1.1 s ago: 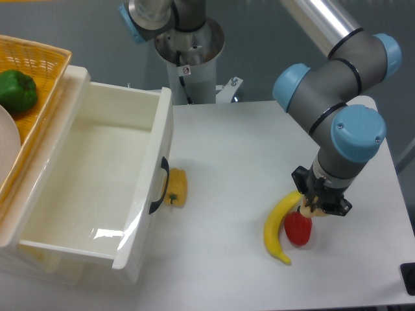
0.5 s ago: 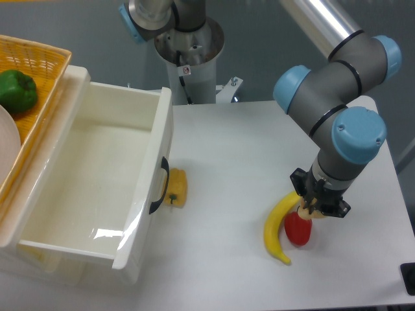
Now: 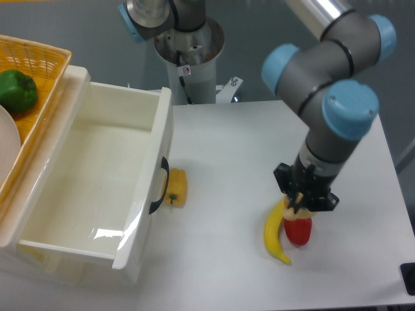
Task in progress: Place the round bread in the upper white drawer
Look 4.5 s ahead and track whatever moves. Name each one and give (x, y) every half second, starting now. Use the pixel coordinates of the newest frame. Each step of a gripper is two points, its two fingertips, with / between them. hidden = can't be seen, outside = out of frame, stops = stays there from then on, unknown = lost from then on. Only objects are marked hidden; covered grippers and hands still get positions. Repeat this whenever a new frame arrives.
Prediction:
round bread roll: (298, 209) (254, 193) (182, 172) (139, 179) (104, 185) (99, 195) (95, 200) stops
gripper: (294, 207)/(294, 207) (247, 192)/(247, 192) (170, 169)/(170, 169) (116, 172)/(116, 172) (114, 180)/(76, 154) (110, 179)/(73, 153) (160, 179)/(119, 158) (231, 176)/(188, 159) (297, 187)/(259, 166) (313, 210)/(281, 186)

